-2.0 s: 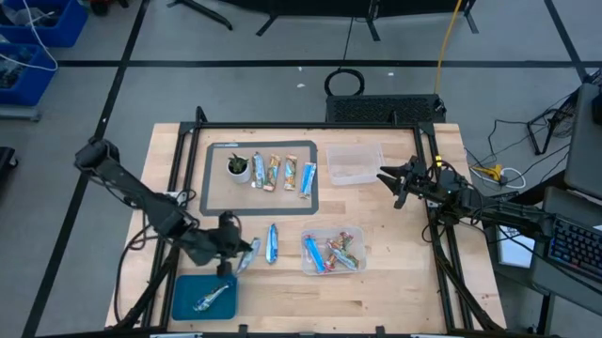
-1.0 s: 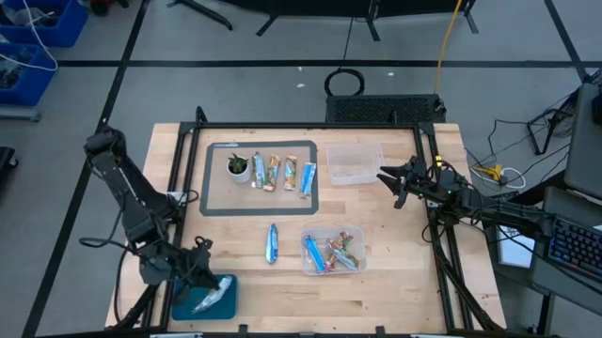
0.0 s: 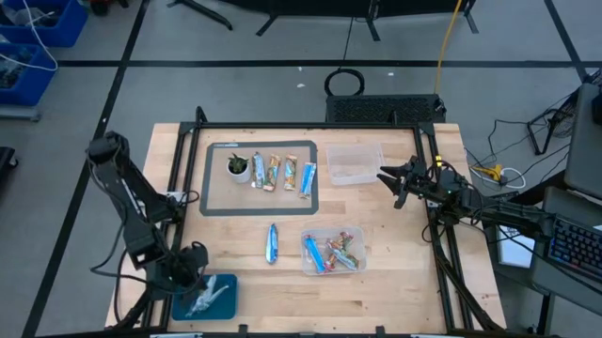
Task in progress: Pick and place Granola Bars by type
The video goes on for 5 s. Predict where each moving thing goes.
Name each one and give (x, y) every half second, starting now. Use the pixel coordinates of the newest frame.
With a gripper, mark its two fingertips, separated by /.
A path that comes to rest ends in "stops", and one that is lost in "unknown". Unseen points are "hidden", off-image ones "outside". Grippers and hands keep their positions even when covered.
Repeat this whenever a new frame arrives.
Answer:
robot's left gripper: (206, 288)/(206, 289) (203, 294)/(203, 294) (200, 291)/(200, 291) (201, 290)/(201, 292) (208, 289)/(210, 293) (251, 249)/(250, 256) (277, 209)/(277, 215) (269, 222)/(270, 227) (263, 219)/(268, 231) (256, 223)/(266, 238) (267, 226)/(274, 242)

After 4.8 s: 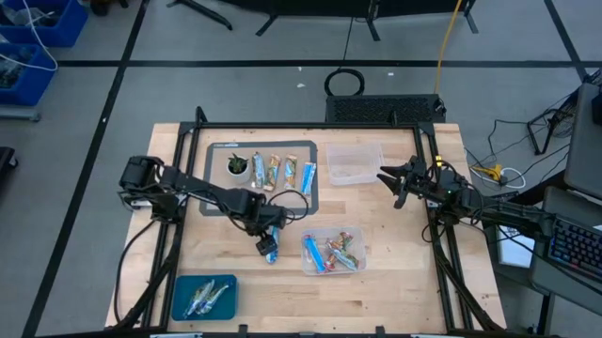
blue granola bar: (273, 243) (274, 244) (272, 244) (270, 244) (268, 246) (266, 255) stops
robot's left gripper: (261, 229)/(268, 244) (283, 223)/(290, 238) (281, 226)/(288, 241) (276, 223)/(283, 237) (266, 227)/(274, 240) (255, 245)/(260, 259) (251, 238)/(248, 254) (253, 238)/(251, 253) (253, 241)/(251, 257) stops

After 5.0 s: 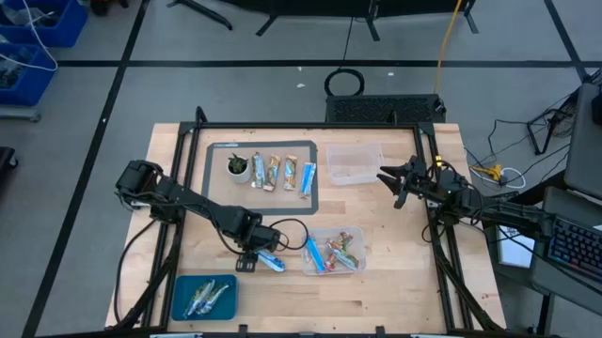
blue granola bar: (267, 259) (267, 259) (263, 251) (264, 251) (270, 240) (254, 246) (228, 264) (213, 279) (209, 286) (211, 290) (214, 294)
robot's left gripper: (256, 242)/(253, 256) (255, 246)/(254, 253) (248, 246)/(248, 250) (252, 244)/(252, 248) (258, 240)/(258, 241) (243, 247)/(242, 249) (214, 271)/(214, 272) (196, 293)/(196, 294) (194, 305)/(195, 306) (189, 311)/(190, 311) (192, 306)/(193, 307)

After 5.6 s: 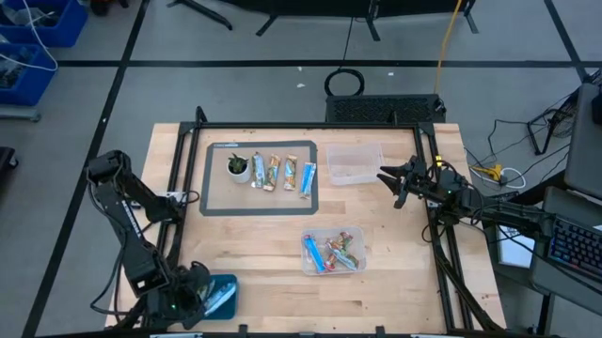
robot's left gripper: (202, 305)/(204, 309) (243, 265)/(243, 270) (264, 232)/(264, 237) (253, 205)/(253, 210) (246, 193)/(246, 197) (242, 184)/(242, 189) stops
robot's right gripper: (378, 176)/(380, 170) (378, 176)/(380, 170) (378, 176)/(380, 170) (378, 176)/(380, 170) (378, 176)/(380, 170) (378, 176)/(380, 170) (378, 176)/(380, 170) (379, 175)/(381, 169) (385, 167)/(387, 161) (409, 155)/(410, 148) (344, 154)/(347, 147)

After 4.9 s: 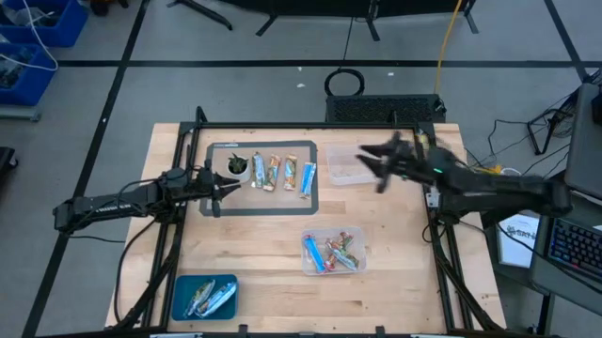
robot's right gripper: (361, 152)/(364, 145) (312, 173)/(314, 166) (307, 190)/(308, 183) (306, 189)/(307, 177) (302, 194)/(304, 182) (304, 195)/(306, 183) (306, 197)/(307, 186) (303, 193)/(304, 189) (304, 190)/(304, 190) (299, 196)/(300, 188) (299, 198)/(301, 188)

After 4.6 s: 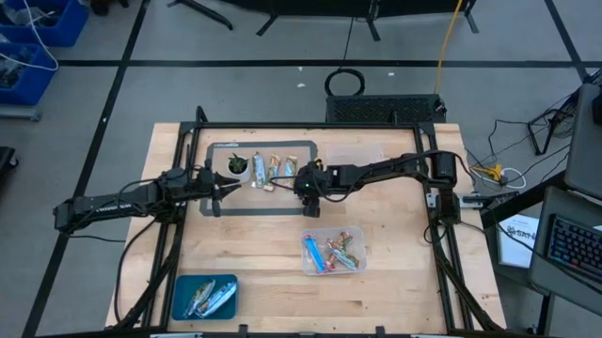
blue granola bar: hidden hidden hidden hidden (318, 155) (331, 154) (346, 152) (362, 150) hidden hidden hidden
robot's right gripper: (299, 196)/(300, 186) (299, 197)/(300, 189) (300, 194)/(300, 192) (303, 192)/(303, 191) (305, 173)/(305, 173) (332, 154)/(332, 154) (346, 148)/(346, 148) (354, 140)/(354, 140) (340, 155)/(340, 155) (337, 162)/(337, 162) (337, 163)/(338, 162)

